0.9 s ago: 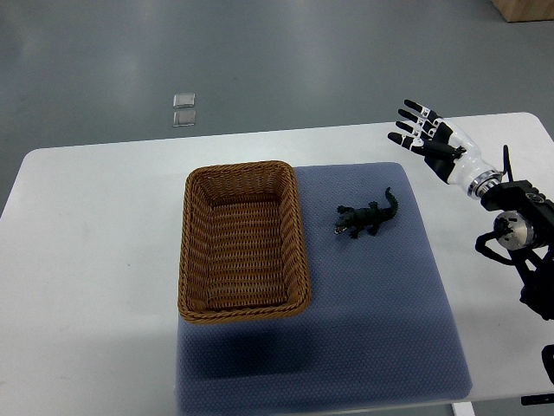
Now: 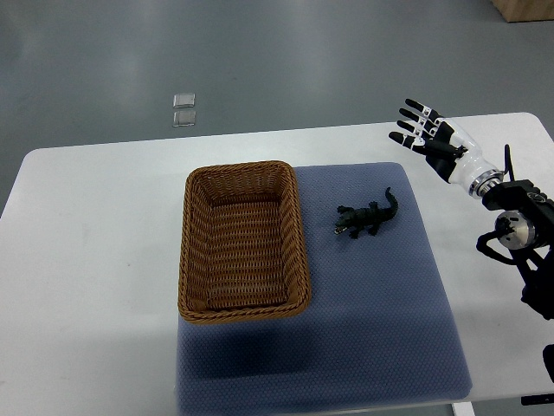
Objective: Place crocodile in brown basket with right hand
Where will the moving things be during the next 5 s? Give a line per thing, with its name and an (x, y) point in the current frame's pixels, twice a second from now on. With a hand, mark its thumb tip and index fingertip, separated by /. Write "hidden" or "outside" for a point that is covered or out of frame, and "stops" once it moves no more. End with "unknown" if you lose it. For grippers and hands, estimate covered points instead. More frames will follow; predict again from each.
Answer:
white and black robot hand: (390, 135)/(406, 101) (389, 131)/(405, 97) (384, 133)/(399, 96) (379, 135)/(391, 94) (380, 154)/(373, 100) (387, 188)/(345, 141) (392, 214)/(334, 178) (388, 227)/(331, 199) (385, 232)/(329, 209) (384, 235)/(330, 217) (383, 234)/(336, 220)

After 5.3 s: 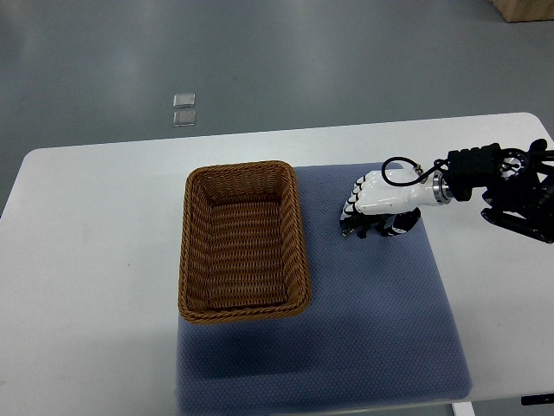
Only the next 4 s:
dark green toy crocodile: (371, 216) (367, 200) (344, 200) (303, 216) (261, 231) (244, 248) (239, 263) stops
white and black robot hand: (382, 233)/(341, 222) (378, 218)/(337, 205) (356, 217)/(314, 204) (317, 231)/(271, 219) (277, 245)/(228, 234) (272, 217)/(225, 191) (289, 169)/(248, 122) (354, 105)/(360, 53) (381, 103)/(398, 68)

